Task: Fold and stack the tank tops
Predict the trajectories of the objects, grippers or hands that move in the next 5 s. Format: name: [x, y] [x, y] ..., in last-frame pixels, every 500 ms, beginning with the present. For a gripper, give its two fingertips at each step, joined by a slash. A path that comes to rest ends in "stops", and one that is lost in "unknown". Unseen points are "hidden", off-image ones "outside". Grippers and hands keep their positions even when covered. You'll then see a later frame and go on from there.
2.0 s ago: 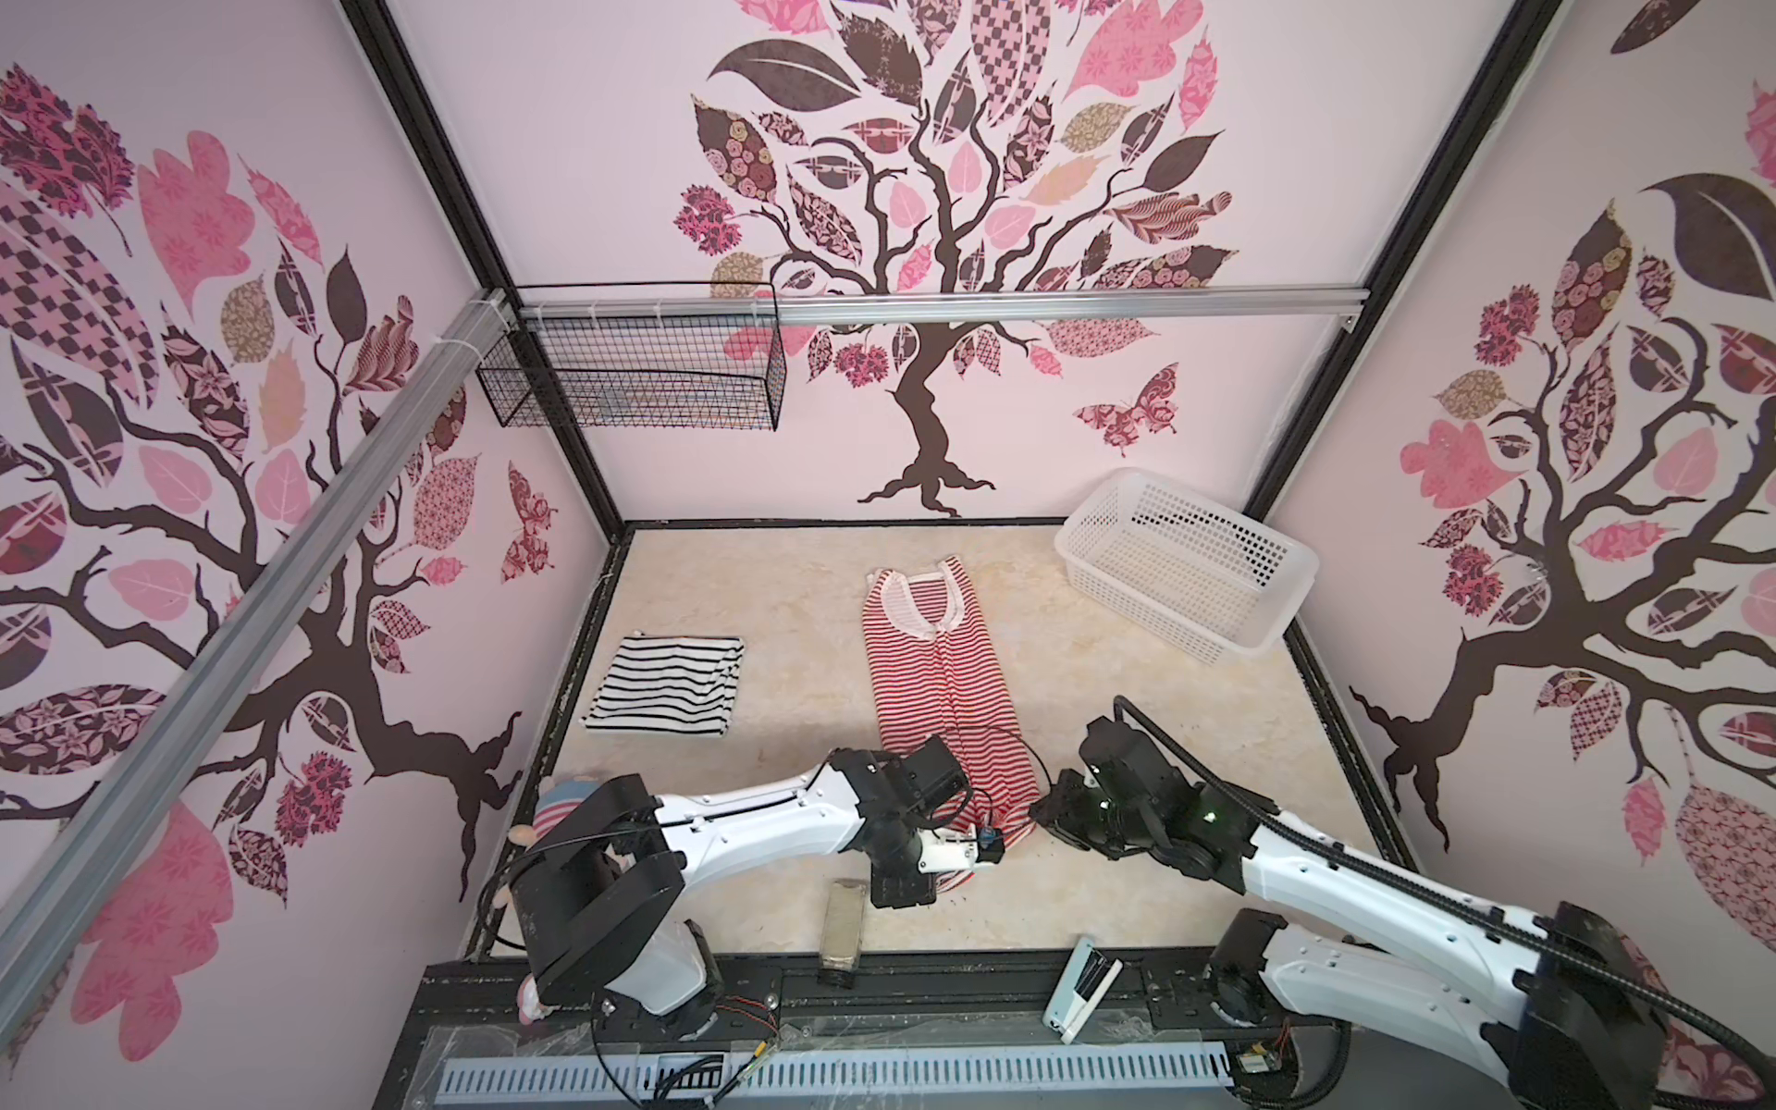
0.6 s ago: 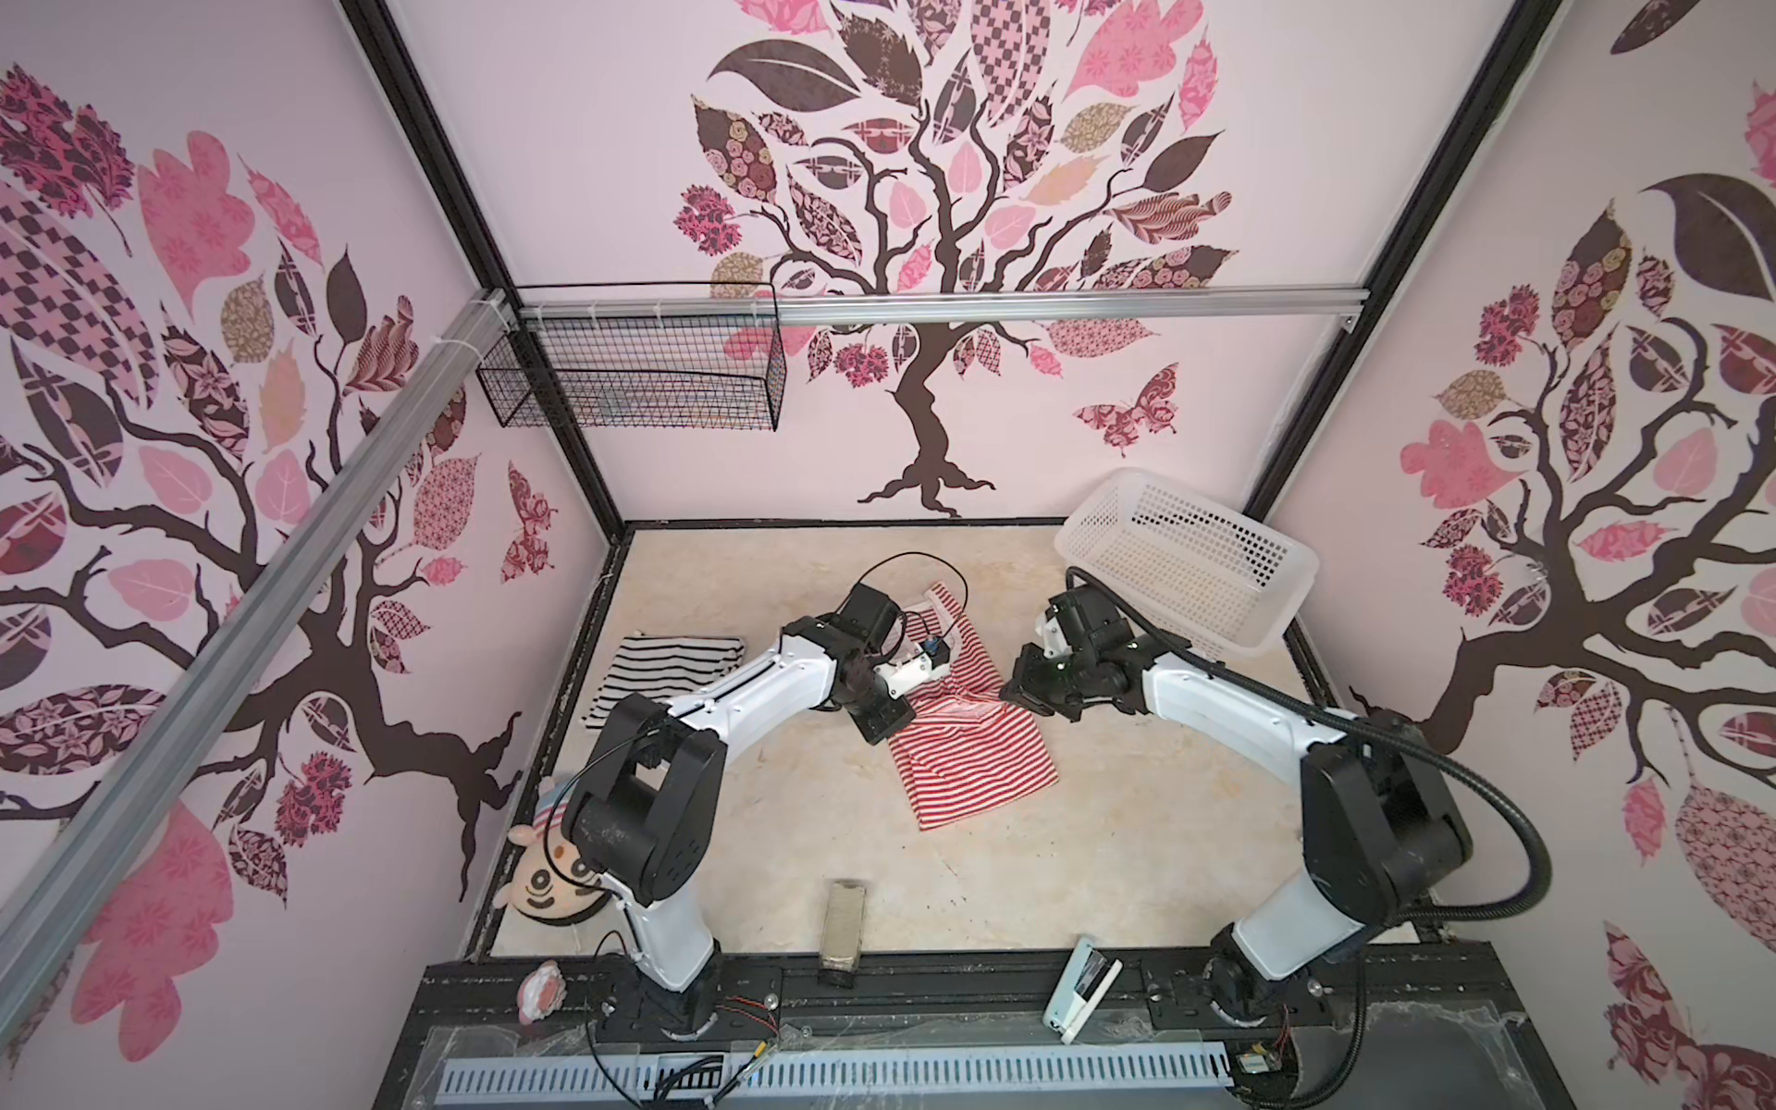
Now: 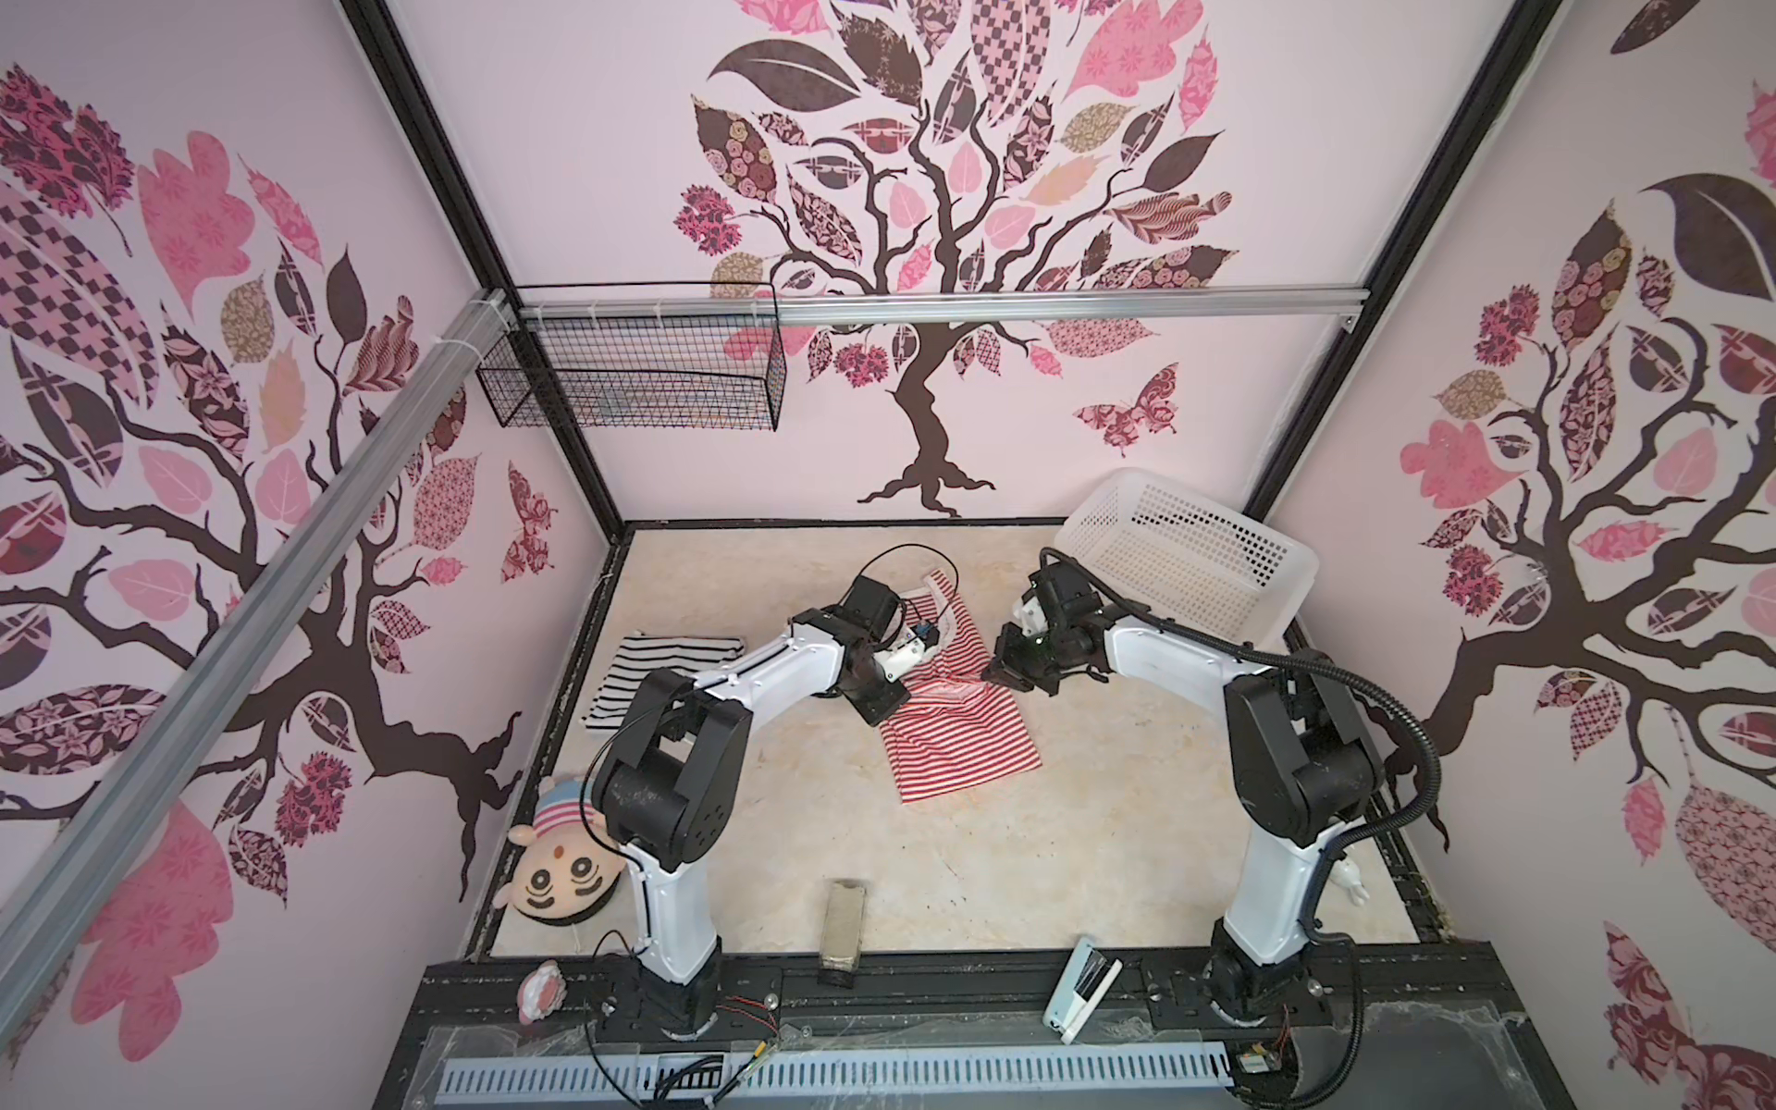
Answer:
robot's left gripper: [888, 701]/[889, 703] [893, 680]/[895, 682] [914, 760]/[915, 763] [931, 818]/[932, 822] [920, 734]/[921, 736] [939, 710]/[940, 712] [882, 689]/[883, 691] [855, 671]/[868, 683] [861, 652]/[878, 666] [849, 670]/[872, 687] [850, 682]/[872, 697]
robot's right gripper: [983, 675]/[984, 675] [993, 683]/[994, 684] [1033, 726]/[1034, 727] [1059, 742]/[1060, 742] [1021, 690]/[1022, 690] [1018, 689]/[1019, 690] [976, 644]/[978, 645] [975, 646]/[998, 656] [968, 648]/[994, 655] [955, 635]/[983, 643] [944, 642]/[966, 649]

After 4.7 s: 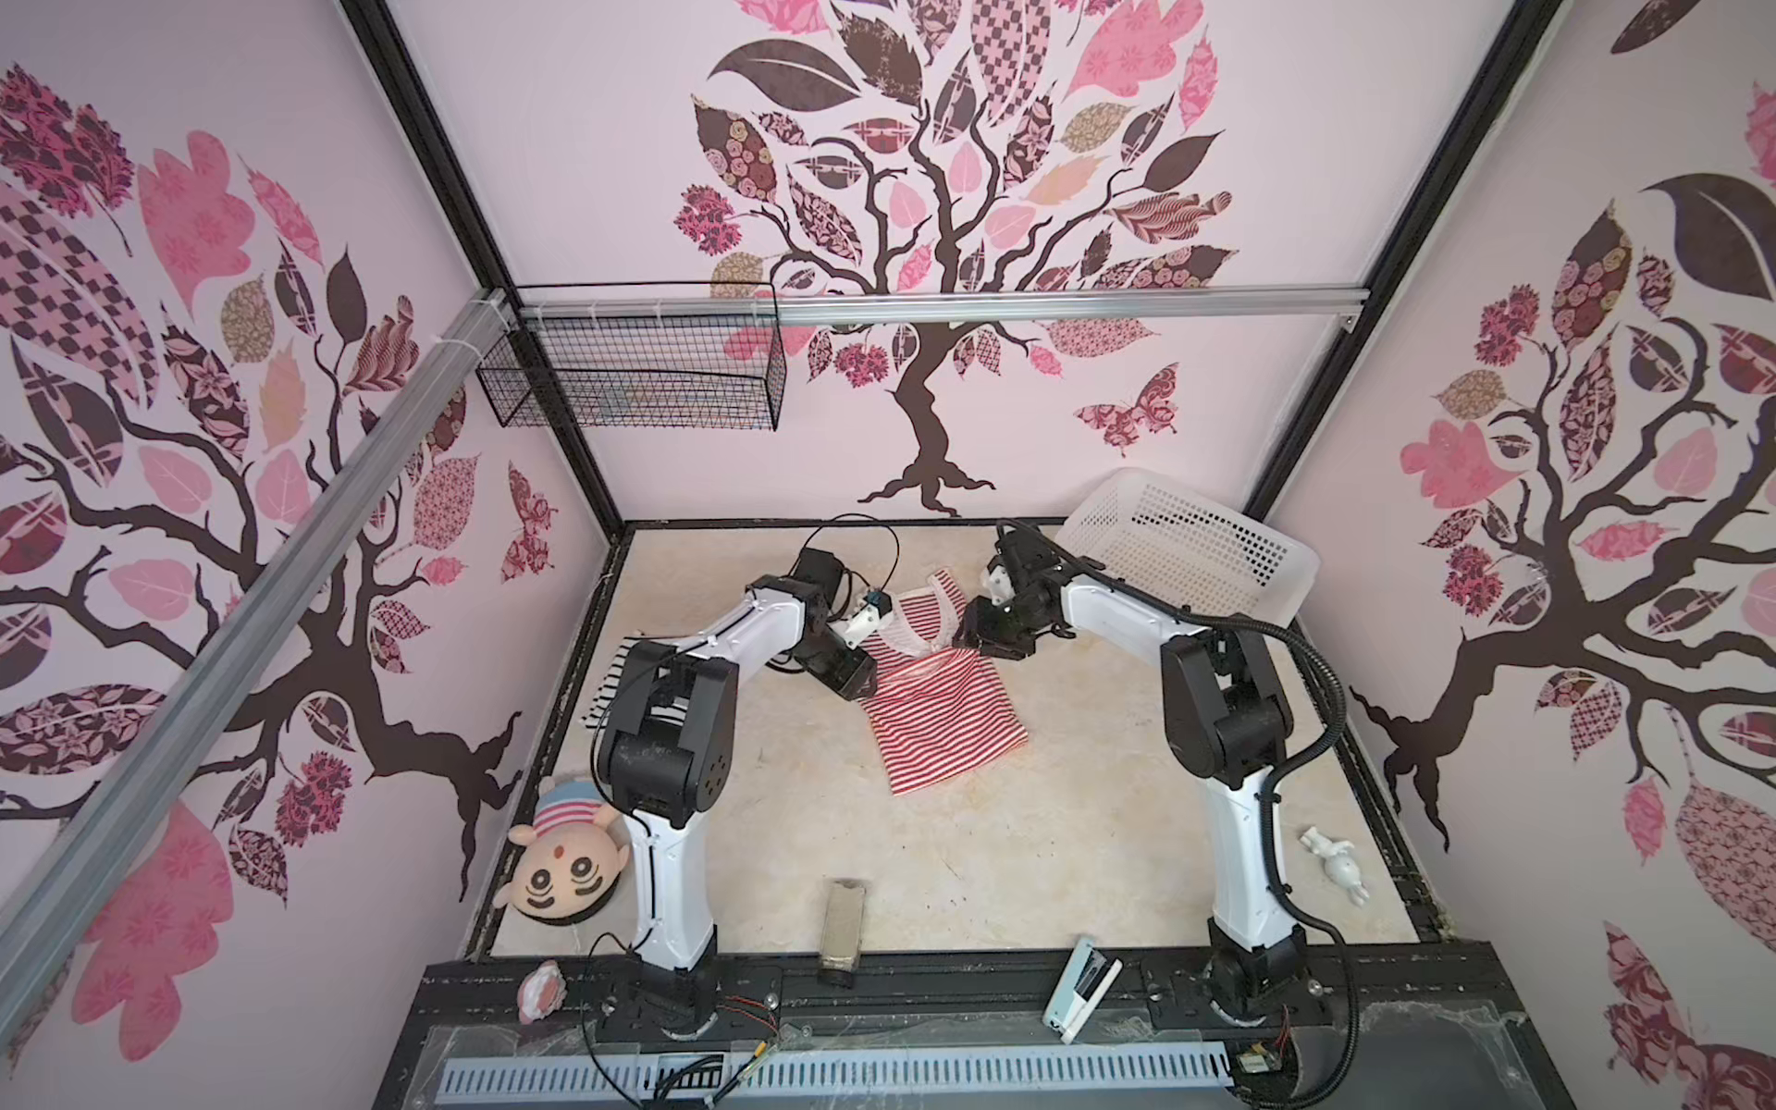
robot's left gripper: [848, 675]/[872, 691] [858, 695]/[869, 702] [876, 668]/[878, 670] [885, 660]/[888, 662] [863, 657]/[879, 668] [881, 649]/[902, 666] [877, 678]/[890, 689] [870, 665]/[889, 682] [877, 724]/[893, 743] [882, 773]/[893, 793] [868, 770]/[883, 802]
robot's right gripper: [950, 643]/[976, 651] [951, 646]/[958, 648] [968, 653]/[968, 653] [974, 626]/[974, 626] [958, 624]/[976, 631] [958, 648]/[961, 649] [965, 651]/[965, 651] [969, 661]/[985, 666] [975, 743]/[983, 745] [1004, 788]/[1013, 791] [1008, 781]/[1033, 792]

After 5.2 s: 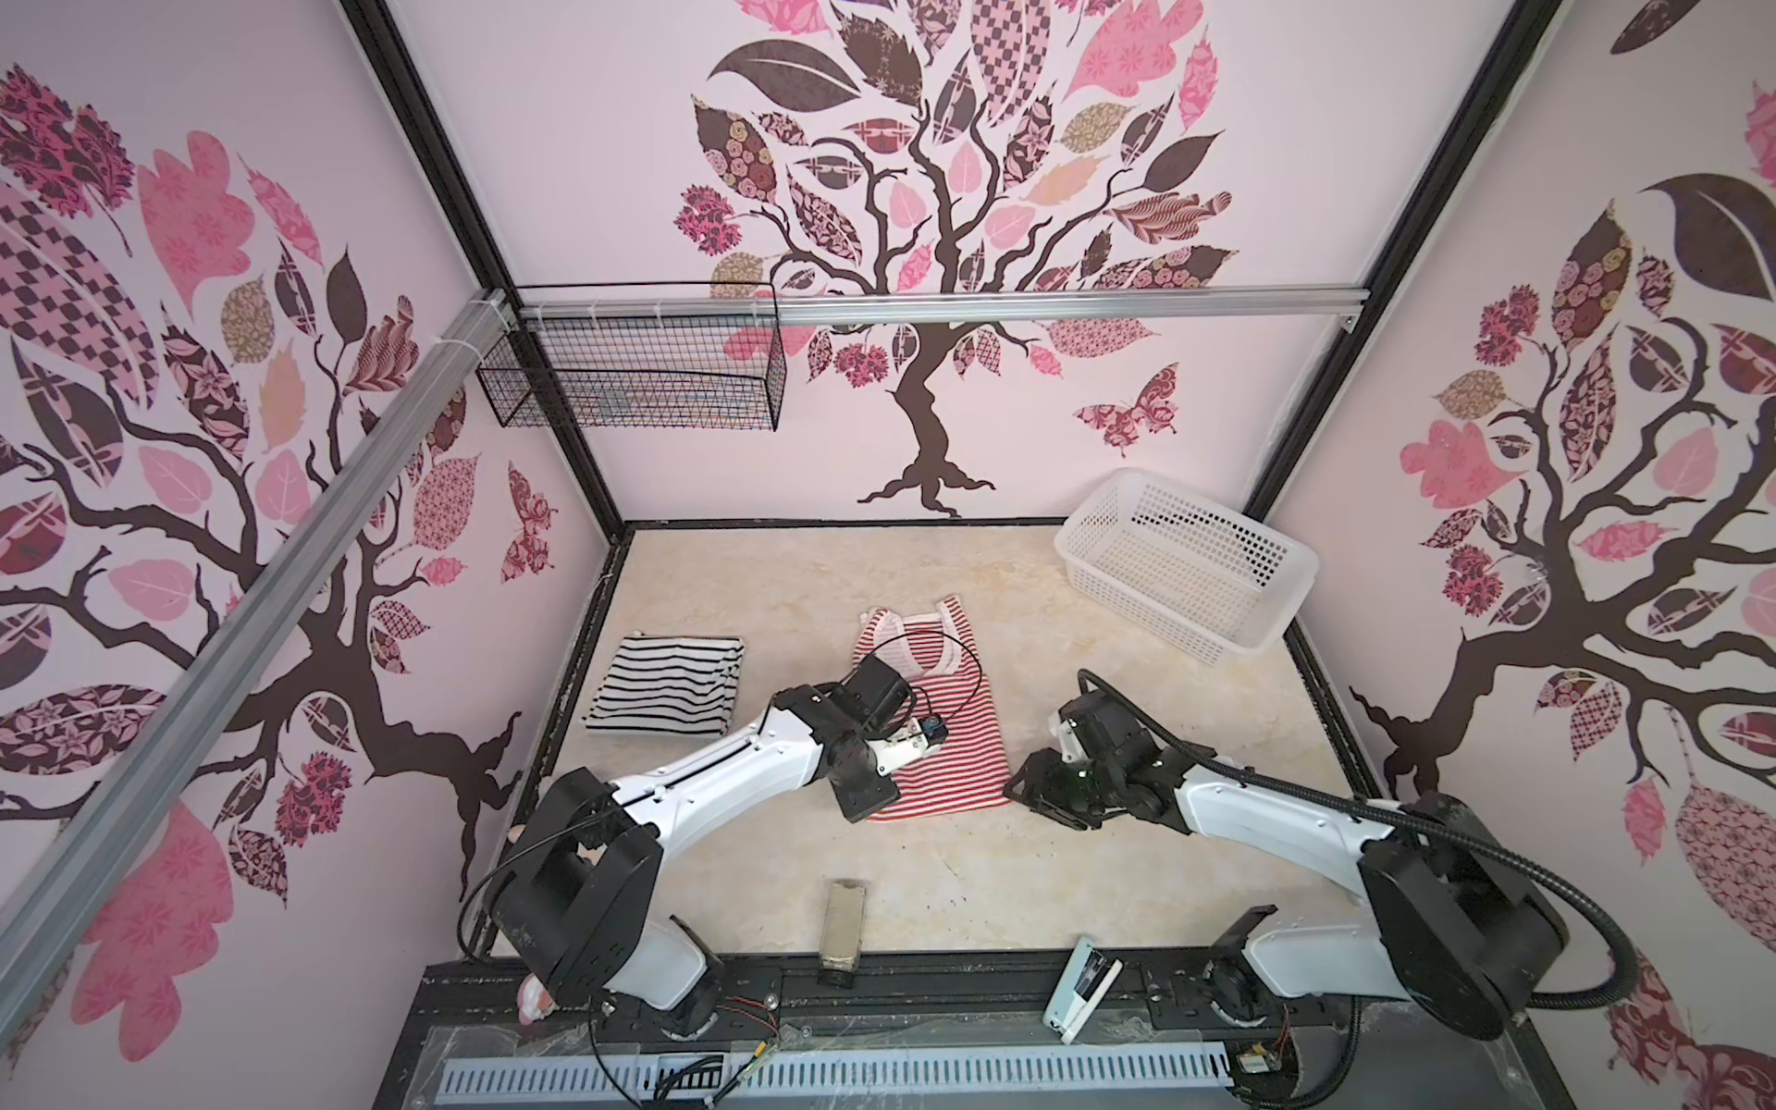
red and white striped tank top: [930, 713] [927, 713] [932, 713] [935, 713] [945, 721] [997, 762] [1011, 785] [986, 755] [975, 744] [968, 741] [1005, 774]
robot's left gripper: [867, 769]/[883, 807] [860, 779]/[874, 819] [876, 788]/[887, 831] [882, 796]/[888, 832] [893, 824]/[894, 828] [989, 870]/[989, 874] [1023, 865]/[1024, 868] [935, 772]/[935, 774] [893, 740]/[894, 741] [945, 764]/[946, 767] [1015, 892]/[1015, 896]
robot's right gripper: [1003, 793]/[1028, 806] [991, 795]/[1008, 805] [1003, 799]/[1004, 800] [1007, 794]/[1008, 794] [1011, 783]/[1012, 784] [1077, 770]/[1078, 771] [1081, 734]/[1082, 734] [1004, 680]/[1004, 680] [962, 660]/[963, 660] [1010, 695]/[1011, 696] [1084, 754]/[1085, 754]

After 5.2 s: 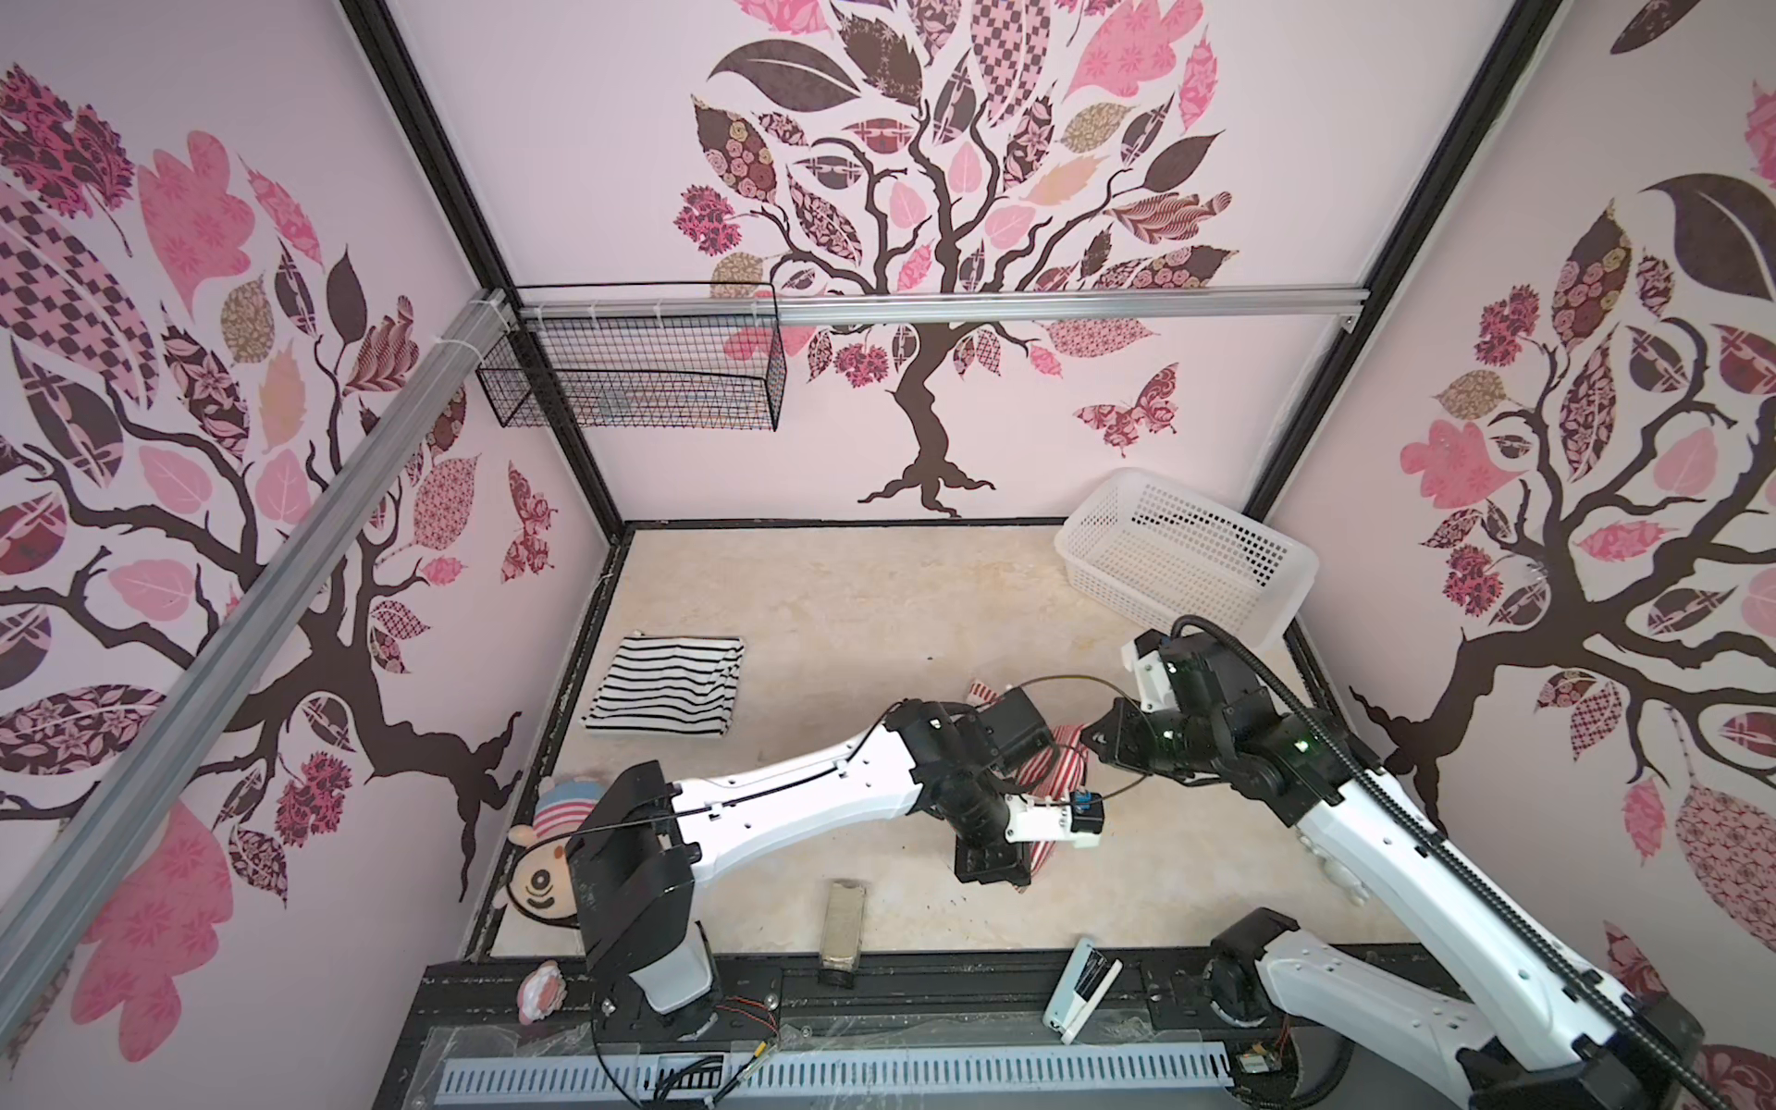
red and white striped tank top: [1024, 780] [985, 741] [980, 732] [975, 723] stops
robot's left gripper: [1022, 876]/[1022, 879] [912, 729]/[913, 731] [889, 698]/[894, 704] [898, 661]/[905, 669] [898, 648]/[909, 659] [928, 727]/[937, 738] [921, 733]/[930, 744] [915, 734]/[924, 744] [943, 677]/[953, 687] stops
robot's right gripper: [1083, 735]/[1083, 736] [992, 664]/[993, 665] [989, 674]/[991, 674] [1004, 663]/[1017, 669] [1001, 663]/[1004, 664] [982, 692]/[982, 692] [998, 659]/[998, 659] [1007, 671]/[1014, 673] [1020, 731]/[1027, 733] [1030, 751]/[1036, 753] [1017, 701]/[1027, 705]

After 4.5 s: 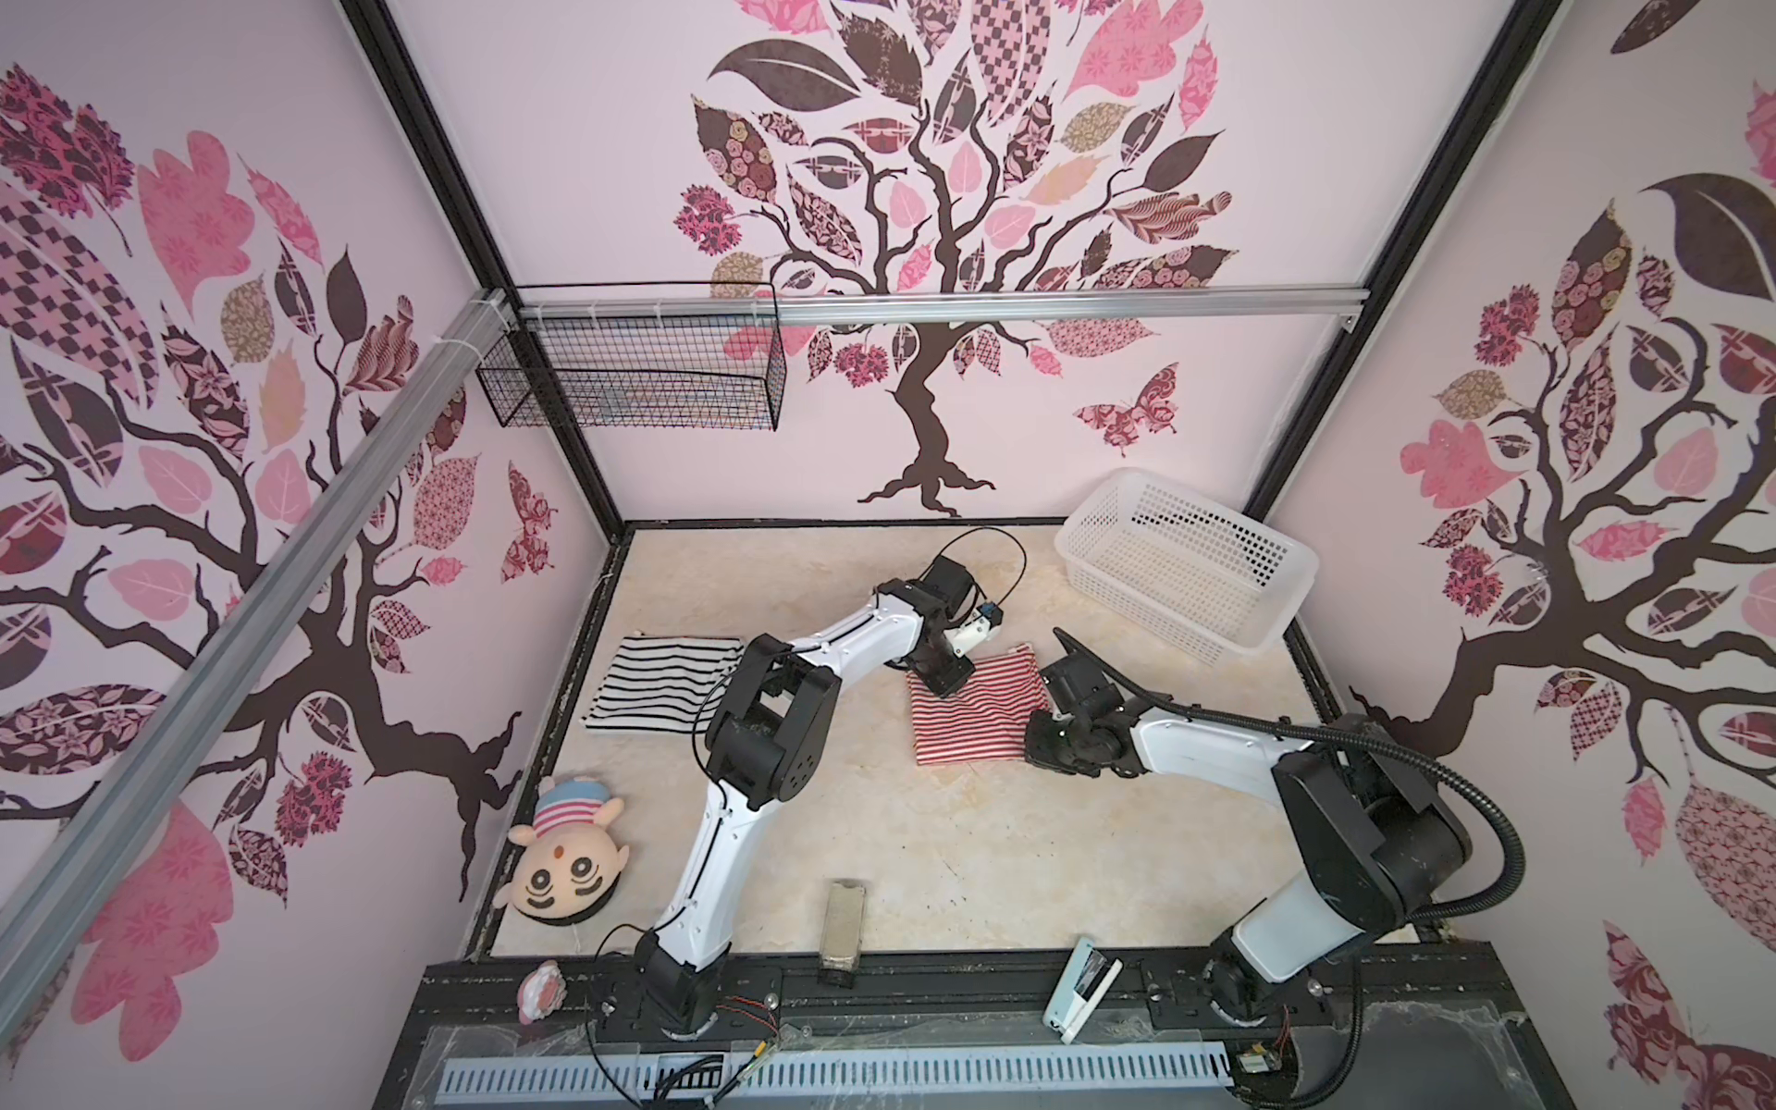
red and white striped tank top: [977, 708] [981, 710] [984, 713] [983, 718] [980, 717] [980, 716] [980, 716] [982, 716] [1009, 736] [1049, 772] [1057, 780]
black and white striped tank top: [666, 683] [666, 683] [666, 683] [666, 683] [666, 683] [666, 683] [693, 687] [761, 697] [847, 717] [901, 726] [910, 727]
robot's left gripper: [945, 676]/[955, 686] [953, 671]/[964, 683] [960, 732]/[970, 744] [942, 723]/[954, 737] [872, 681]/[895, 694] [693, 662]/[724, 663] [675, 706]/[705, 707] [764, 716]/[790, 724] [854, 739]/[877, 752] [911, 737]/[935, 750] [927, 731]/[964, 751]
robot's right gripper: [1030, 751]/[1036, 753] [1017, 701]/[1027, 705] [1030, 712]/[1039, 716] [1042, 735]/[1053, 740] [1027, 735]/[1042, 742] [1008, 741]/[1025, 747] [1004, 736]/[1022, 742] [993, 716]/[1011, 723] [1036, 752]/[1055, 760] [1085, 801]/[1108, 815] [1103, 766]/[1145, 790]

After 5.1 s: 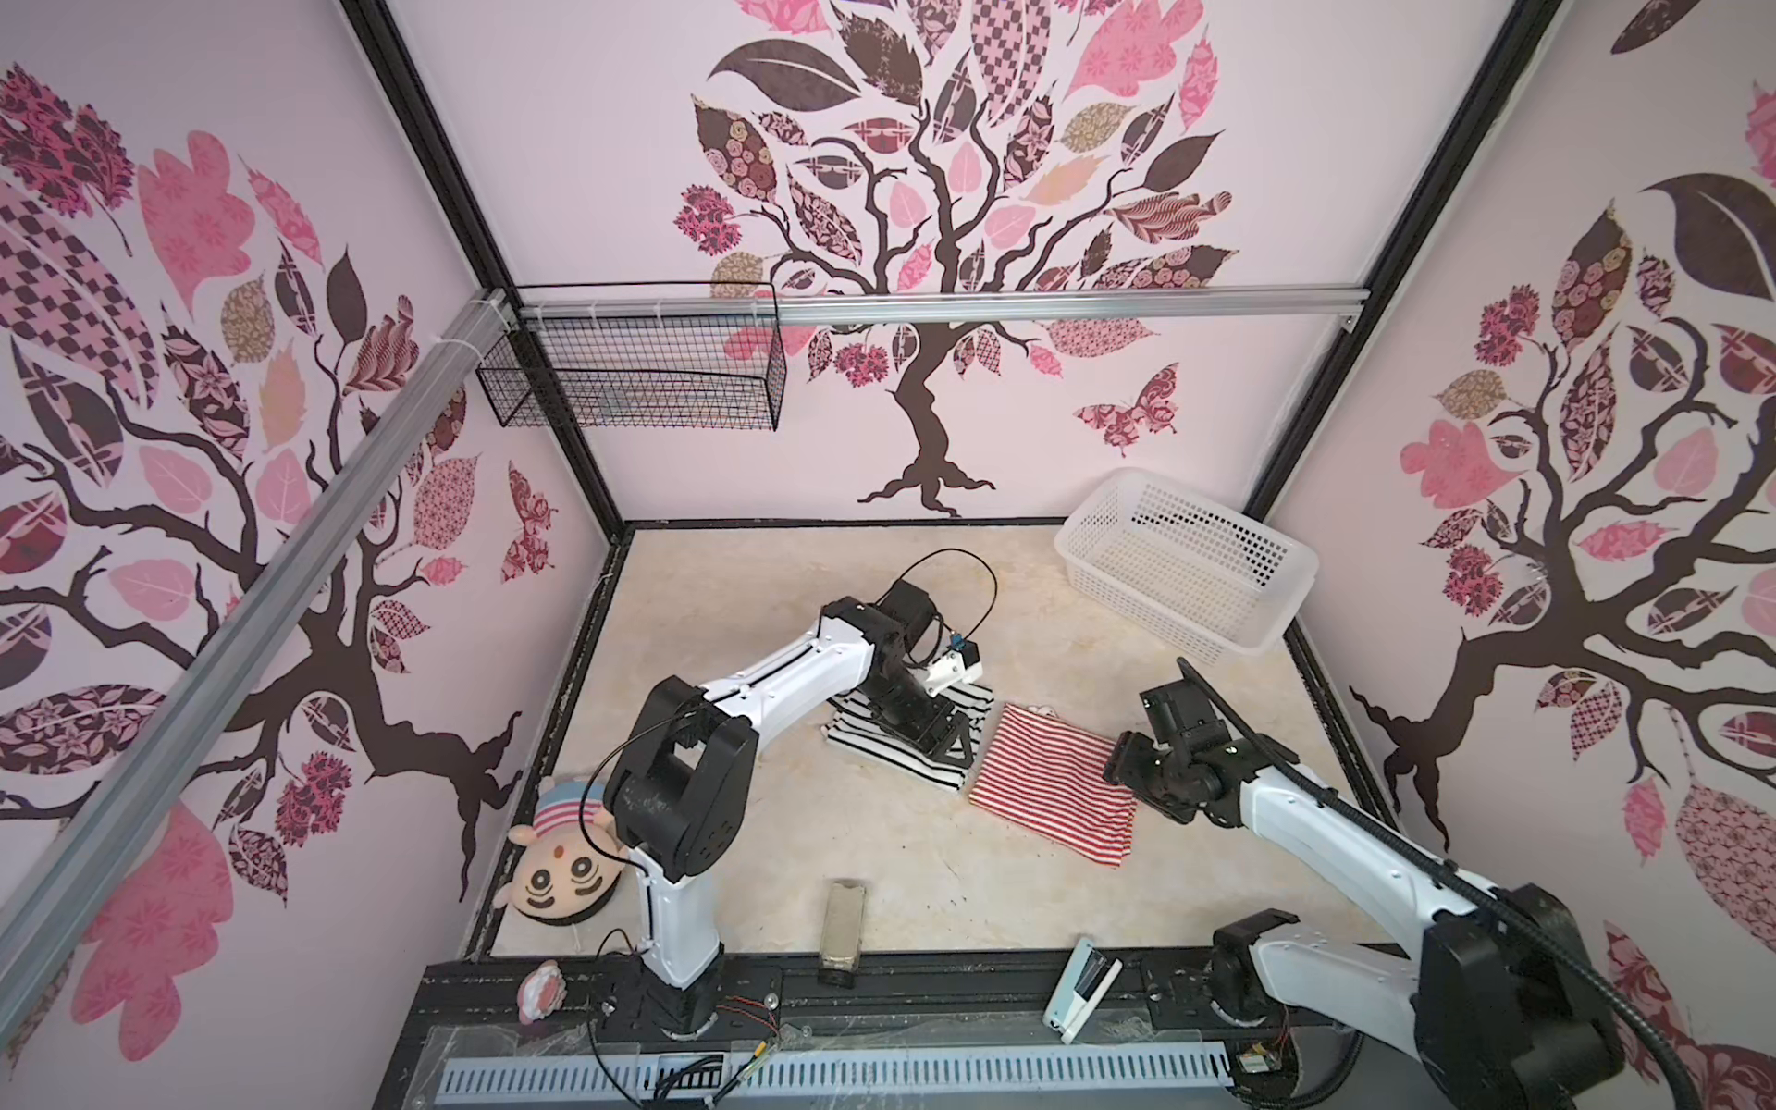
red and white striped tank top: [1057, 780] [1059, 782] [1066, 783] [1066, 783] [1064, 783] [1068, 770] [1048, 730] [979, 687] [929, 679] [915, 700] [910, 712]
robot's left gripper: [933, 745]/[968, 765] [961, 803]/[992, 823] [969, 797]/[1002, 815] [981, 802]/[992, 807] [986, 796]/[991, 798] [998, 781]/[1001, 783] [977, 721]/[980, 723] [903, 673]/[906, 674] [847, 690]/[851, 690] [846, 716]/[848, 717] [840, 727]/[843, 728]
robot's right gripper: [1106, 766]/[1148, 790] [1110, 755]/[1149, 779] [1109, 744]/[1146, 767] [1106, 740]/[1138, 761] [1116, 768]/[1117, 768] [1125, 749]/[1127, 751] [1113, 697]/[1115, 698] [1043, 663]/[1044, 664] [986, 656]/[987, 657] [982, 668]/[983, 669] [978, 687]/[980, 688]

